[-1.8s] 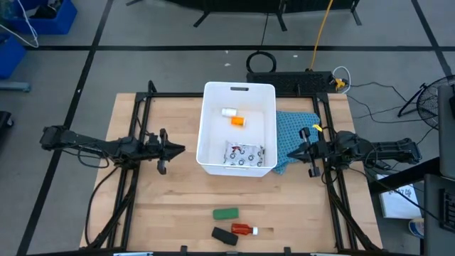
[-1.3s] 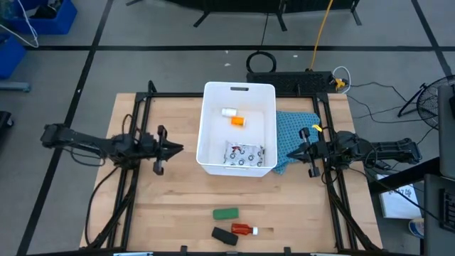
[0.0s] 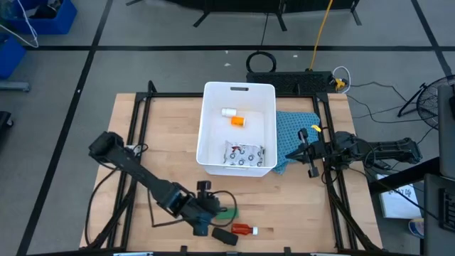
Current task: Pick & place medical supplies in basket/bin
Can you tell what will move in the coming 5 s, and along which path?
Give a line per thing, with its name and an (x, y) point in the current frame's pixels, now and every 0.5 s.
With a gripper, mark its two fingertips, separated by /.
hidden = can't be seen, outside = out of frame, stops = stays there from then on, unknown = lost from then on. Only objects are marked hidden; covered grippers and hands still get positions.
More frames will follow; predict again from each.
green bandage roll: (225, 213) (225, 213) (226, 212) (227, 211) (209, 187) (192, 162) (174, 138) (205, 124) (228, 117) (231, 126) (229, 129)
robot's left gripper: (218, 203)/(217, 215) (224, 202)/(223, 218) (223, 206)/(222, 221) (222, 208)/(221, 216) (217, 202)/(215, 206) (183, 151)/(183, 155) (176, 141)/(176, 144) (195, 109)/(196, 112) (224, 119)/(225, 121) (225, 128)/(226, 131) (229, 117)/(231, 127)

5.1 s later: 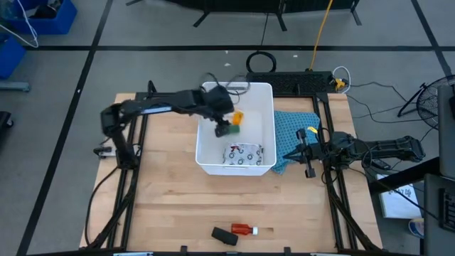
robot's left gripper: (228, 112)/(230, 123) (194, 130)/(194, 131) (182, 145)/(182, 145) stops
robot's right gripper: (284, 157)/(284, 157) (284, 157)/(284, 157) (284, 156)/(284, 156) (285, 155)/(285, 155) (287, 149)/(287, 149) (262, 188)/(261, 182) (250, 231)/(247, 215) (252, 242)/(250, 225) (250, 238)/(248, 223) (250, 234)/(249, 223) (250, 231)/(249, 225)

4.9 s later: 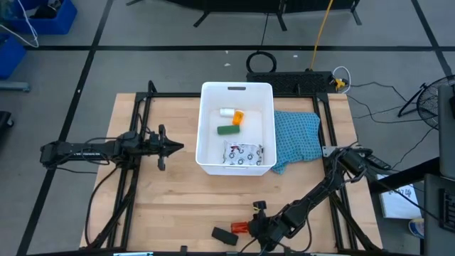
red bottle with white cap: (244, 228) (245, 220) (277, 166) (299, 138) (306, 134) (281, 120) (253, 101) (247, 102) (246, 113) (243, 119) (244, 121)
robot's right gripper: (250, 231)/(249, 225) (255, 221)/(253, 215) (282, 171)/(281, 164) (303, 148)/(303, 141) (304, 151)/(304, 144) (287, 128)/(289, 122) (253, 103)/(255, 97) (249, 107)/(249, 102) (254, 116)/(254, 111) (248, 123)/(248, 119) (249, 125)/(250, 119)

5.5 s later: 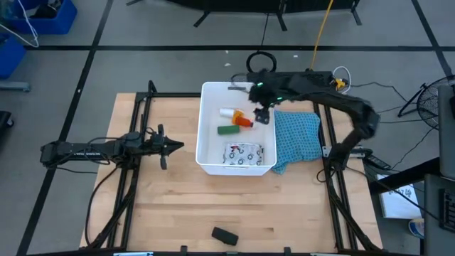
black bandage roll: (225, 236) (225, 236) (225, 236) (225, 236) (225, 236) (225, 236) (225, 236) (225, 236) (225, 236) (225, 233) (219, 206)
robot's left gripper: (184, 144)/(184, 145) (184, 144)/(184, 145) (184, 144)/(184, 145) (184, 144)/(184, 145) (184, 145)/(184, 146) (185, 151)/(185, 153) (213, 213)/(212, 216) (223, 223)/(216, 242) (226, 231)/(218, 247) (224, 228)/(221, 233) (219, 205)/(217, 211)
robot's right gripper: (253, 113)/(255, 101) (283, 123)/(283, 123) (292, 147)/(292, 147) (288, 157)/(288, 157) (289, 156)/(289, 156) (289, 155)/(289, 155) (289, 155)/(289, 155) (289, 155)/(289, 155) (287, 150)/(287, 150) stops

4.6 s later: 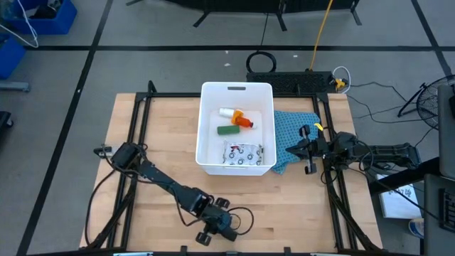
black bandage roll: (225, 232) (211, 193) (185, 149) (189, 135) (216, 118) (224, 116) stops
robot's left gripper: (223, 228)/(222, 232) (211, 191)/(209, 197) (181, 145)/(181, 149) (176, 136)/(177, 140) (203, 115)/(205, 119) (234, 116)/(235, 119) (230, 119)/(231, 122) (227, 122)/(228, 125) (225, 111)/(228, 122) (206, 124)/(205, 131) (185, 145)/(185, 145)

